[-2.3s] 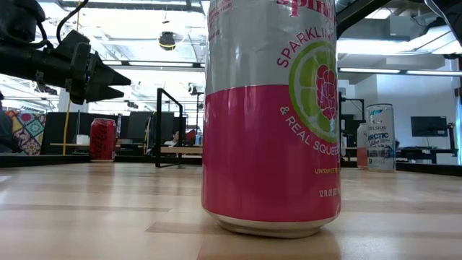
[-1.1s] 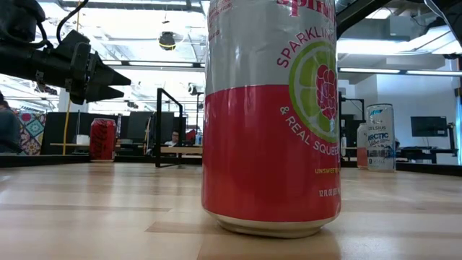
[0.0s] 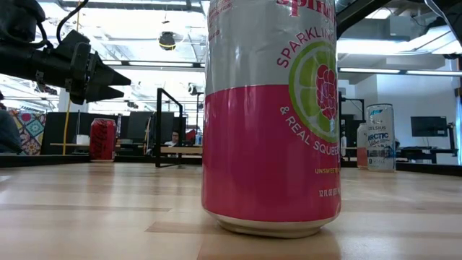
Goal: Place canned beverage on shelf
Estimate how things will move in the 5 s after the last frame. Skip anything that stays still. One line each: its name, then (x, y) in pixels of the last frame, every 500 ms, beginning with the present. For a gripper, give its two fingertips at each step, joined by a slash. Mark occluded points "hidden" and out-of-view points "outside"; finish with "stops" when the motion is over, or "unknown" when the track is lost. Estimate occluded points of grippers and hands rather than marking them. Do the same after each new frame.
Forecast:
robot's right gripper: (259, 107)/(262, 111) (259, 107)/(263, 111) (259, 104)/(263, 109) (257, 94)/(261, 99) (256, 82)/(256, 88) (271, 72)/(263, 82) (304, 64)/(301, 76) (316, 78)/(308, 94) (315, 82)/(307, 99) (314, 74)/(309, 98) (300, 81)/(300, 101)

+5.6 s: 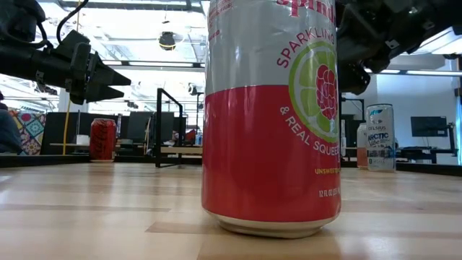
robot's right gripper: (298, 79)/(299, 99) (295, 80)/(295, 102) (284, 54)/(283, 84) (226, 14)/(229, 35) (239, 60)/(246, 69) (240, 90)/(254, 95) (232, 109)/(248, 111) (231, 120)/(248, 121) (232, 120)/(248, 122) (233, 121)/(248, 122) (229, 112)/(242, 113)

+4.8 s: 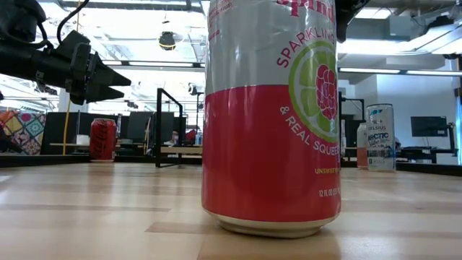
robot's right gripper: (231, 117)/(245, 117) (230, 104)/(243, 106) (226, 95)/(239, 98) (219, 83)/(230, 87) (219, 82)/(230, 87) (220, 83)/(231, 87) (221, 80)/(232, 85) (230, 93)/(240, 96) (232, 98)/(241, 101) stops

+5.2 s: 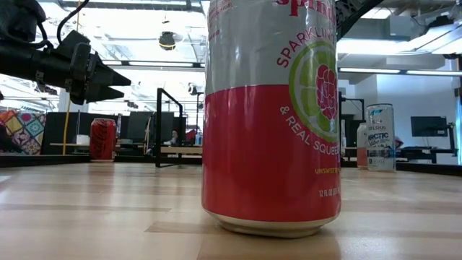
robot's right gripper: (230, 98)/(241, 101) (230, 91)/(241, 94) (252, 66)/(260, 67) (262, 64)/(269, 70) (247, 75)/(260, 78) (250, 90)/(266, 94) (259, 95)/(276, 98) (266, 93)/(267, 93) (253, 109)/(253, 109) (247, 121)/(247, 121) (249, 120)/(249, 120)

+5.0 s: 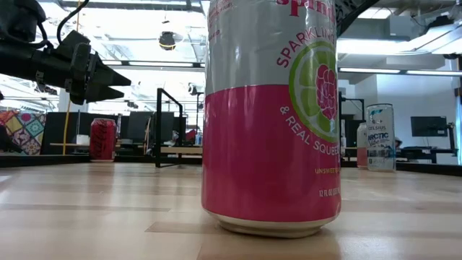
robot's right gripper: (249, 120)/(249, 120) (250, 119)/(250, 119) (246, 117)/(246, 117) (243, 111)/(244, 111) (252, 118)/(252, 118) (251, 117)/(251, 117) (247, 117)/(248, 117) (249, 117)/(249, 117) (247, 116)/(247, 116) (243, 110)/(243, 110) (244, 115)/(244, 115)

